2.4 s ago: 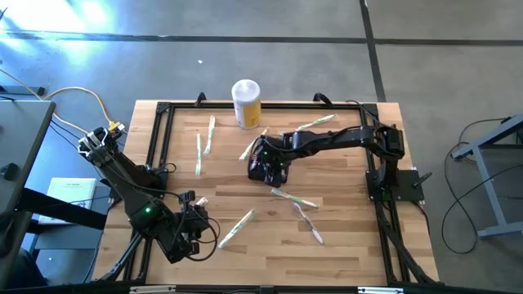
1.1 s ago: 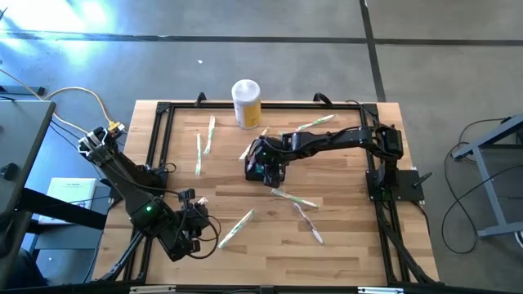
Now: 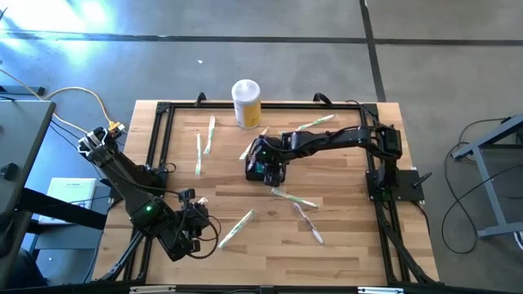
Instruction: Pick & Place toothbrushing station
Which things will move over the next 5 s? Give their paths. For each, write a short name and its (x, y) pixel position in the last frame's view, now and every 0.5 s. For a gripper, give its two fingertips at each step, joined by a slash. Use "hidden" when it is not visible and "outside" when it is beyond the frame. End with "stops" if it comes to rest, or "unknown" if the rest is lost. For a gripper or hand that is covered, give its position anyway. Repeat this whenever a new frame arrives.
robot's right gripper: (266, 174)/(267, 169) (267, 175)/(268, 169) (267, 175)/(268, 169) (267, 174)/(268, 168) (268, 173)/(269, 168) (268, 171)/(269, 165) (267, 167)/(268, 161) (277, 174)/(277, 169) (313, 204)/(315, 198) (314, 218)/(317, 212) (321, 226)/(325, 221)

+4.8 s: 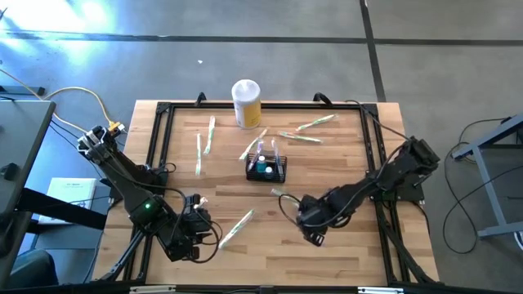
robot's left gripper: (212, 224)/(212, 233) (212, 224)/(212, 233) (215, 231)/(215, 240) (216, 232)/(215, 241) (216, 232)/(216, 241) (216, 231)/(216, 240) (216, 231)/(216, 240) (217, 231)/(216, 240) (217, 231)/(217, 240) stops
robot's right gripper: (319, 223)/(322, 217) (308, 229)/(312, 224) (301, 223)/(305, 219) (300, 220)/(304, 216) (300, 218)/(305, 214) (300, 219)/(304, 216) (301, 222)/(306, 218) (302, 221)/(312, 214) (306, 224)/(314, 218) (312, 220)/(313, 219) (310, 224)/(311, 223)

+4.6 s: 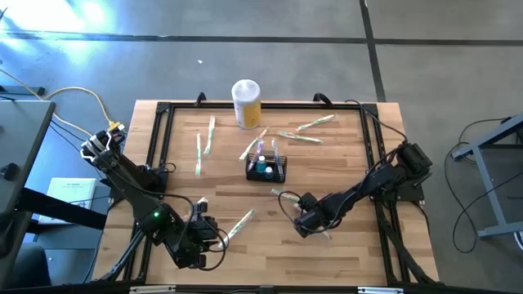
wrapped purple toothbrush: (312, 223) (310, 231) (300, 217) (295, 203) (291, 189) (287, 178) (284, 174) (280, 170) (278, 166) stops
robot's left gripper: (219, 233)/(219, 242) (220, 237)/(220, 246) (227, 229)/(227, 239) (235, 224)/(236, 233) (245, 214)/(246, 222) (252, 197)/(253, 207) (261, 177)/(262, 188) (274, 160)/(274, 171) (285, 155)/(286, 166) (287, 156)/(287, 166) (286, 160)/(286, 161)
robot's right gripper: (312, 220)/(313, 219) (308, 228)/(308, 228) (297, 217)/(297, 217) (294, 188)/(295, 187) (285, 188)/(285, 187) (291, 177)/(291, 176) (290, 184)/(290, 184) (286, 174)/(286, 174) (283, 168)/(283, 168) stops

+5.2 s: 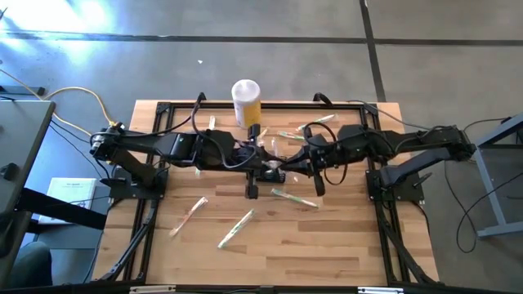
wrapped purple toothbrush: (275, 164) (271, 164) (255, 160) (248, 151) (251, 149) (252, 151) stops
robot's left gripper: (286, 160)/(286, 161) (283, 161)/(283, 161) (254, 156)/(254, 156) (253, 145)/(253, 146) (252, 136)/(252, 137) (253, 143)/(253, 144) (254, 148)/(254, 148) (254, 150)/(255, 152) (254, 149)/(255, 151) (253, 147)/(255, 154) (250, 143)/(253, 151)
robot's right gripper: (282, 170)/(282, 169) (287, 177)/(284, 166) (299, 174)/(297, 158) (306, 187)/(302, 171) (308, 186)/(305, 171) (307, 185)/(304, 170) stops

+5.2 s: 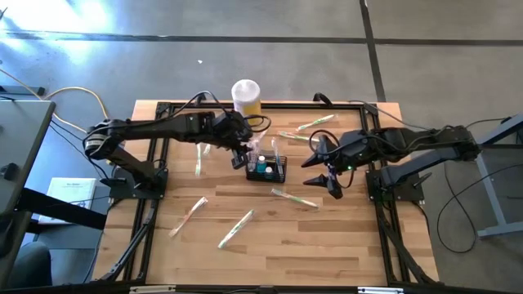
robot's left gripper: (249, 141)/(252, 149) (238, 139)/(240, 148) (212, 163)/(213, 172) (190, 175)/(192, 184) (193, 193)/(197, 200) (195, 186)/(200, 191) (192, 160)/(200, 162) (191, 163)/(199, 165) (195, 171)/(200, 172) (193, 176)/(193, 176) (191, 166)/(191, 166)
robot's right gripper: (304, 183)/(302, 168) (304, 183)/(302, 168) (302, 182)/(302, 168) (302, 181)/(304, 168) (301, 183)/(302, 170) (300, 186)/(301, 173) (298, 188)/(299, 175) (299, 194)/(300, 181) stops

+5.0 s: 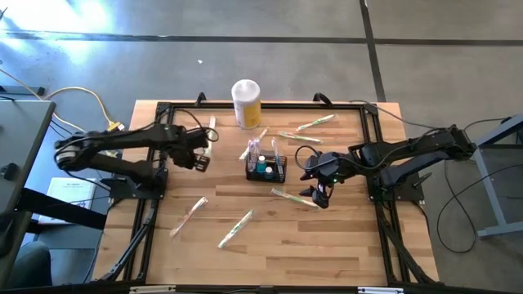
wrapped green toothbrush: (200, 145) (196, 118) (241, 149) (259, 183) (262, 186) (273, 194) (284, 195) (287, 189) (289, 184) (300, 174) (306, 167)
robot's left gripper: (191, 166)/(191, 166) (200, 146)/(200, 146) (235, 154)/(236, 154) (246, 163)/(246, 164) (244, 154)/(243, 154) (260, 168)/(260, 168) (275, 167)/(275, 167) (279, 166)/(278, 166) (281, 168)/(278, 170) (279, 163)/(275, 172) (242, 149)/(243, 165)
robot's right gripper: (300, 194)/(301, 181) (298, 190)/(299, 176) (298, 191)/(300, 178) (291, 192)/(293, 179) (286, 187)/(287, 174) (291, 179)/(286, 171) (282, 184)/(277, 177) (278, 187)/(274, 181) (277, 187)/(277, 186) (280, 180)/(280, 179) (313, 156)/(313, 155)

